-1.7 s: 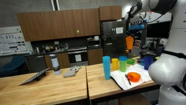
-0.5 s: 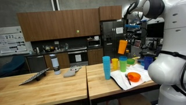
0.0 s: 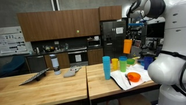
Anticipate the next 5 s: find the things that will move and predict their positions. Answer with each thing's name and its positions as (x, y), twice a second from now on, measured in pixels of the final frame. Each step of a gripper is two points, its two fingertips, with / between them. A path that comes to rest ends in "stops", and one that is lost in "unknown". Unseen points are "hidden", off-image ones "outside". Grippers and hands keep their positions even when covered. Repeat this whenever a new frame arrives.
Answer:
orange cup: (127, 46) (131, 49) (120, 50) (119, 50) (121, 49) (120, 49) (120, 50) (121, 50) (122, 51) (123, 51) (123, 56)
gripper: (133, 43)/(132, 43) (135, 44)/(135, 44) (124, 46)/(123, 46) (123, 46)/(122, 46) (126, 45)/(126, 45) (124, 46)/(124, 46) (124, 46)/(124, 46) (125, 46)/(125, 46) (126, 46)/(125, 46) (127, 47)/(127, 47) (127, 48)/(126, 48)

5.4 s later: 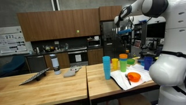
gripper: (127, 48)/(125, 48) (127, 48)/(125, 48) (127, 48)/(125, 48) (129, 46)/(124, 45) (132, 44)/(126, 43) (138, 45)/(130, 44) (161, 50)/(150, 49) (171, 52)/(159, 52) (171, 52)/(159, 52) (170, 52)/(159, 52) (176, 54)/(164, 55)

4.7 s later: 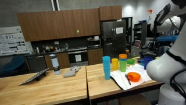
gripper: (170, 52)/(158, 52) (185, 57)/(172, 57) outside outside outside outside/(185, 59) outside/(184, 59) outside/(185, 60) stops

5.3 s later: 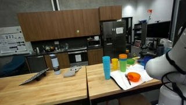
gripper: outside/(185, 60) outside/(184, 59) outside/(183, 55) outside/(178, 53) (177, 52)/(170, 53) (166, 51)/(159, 53) (164, 50)/(156, 51) (164, 50)/(156, 51) (166, 50)/(158, 51) (164, 52)/(157, 51) (157, 53)/(152, 52)

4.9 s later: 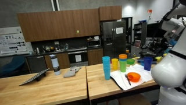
dark blue cup: (148, 63) (148, 63) (148, 63) (148, 63) (148, 63) (148, 63) (148, 63) (148, 63) (148, 63) (147, 62) (146, 60)
gripper: (158, 53)/(152, 52) (147, 55)/(142, 55) (148, 56)/(142, 57) (148, 57)/(143, 57) (152, 57)/(145, 57) (151, 57)/(143, 57) (147, 57)/(140, 57) (146, 59)/(139, 59) (145, 61)/(142, 61) (144, 59)/(143, 59) (144, 56)/(143, 56)

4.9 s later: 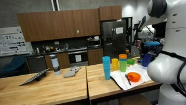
dark blue cup: (146, 60) (146, 59) (145, 59) (145, 57) (145, 49) (136, 40) (130, 34) (129, 35) (127, 39) (127, 40) (128, 41)
gripper: (144, 57)/(143, 57) (143, 56)/(143, 56) (143, 56)/(143, 56) (143, 56)/(143, 56) (144, 44)/(144, 44) (132, 33)/(131, 33) (129, 33)/(129, 33) (129, 33)/(129, 33) (126, 36)/(126, 36) (128, 36)/(128, 36) (128, 39)/(128, 39)

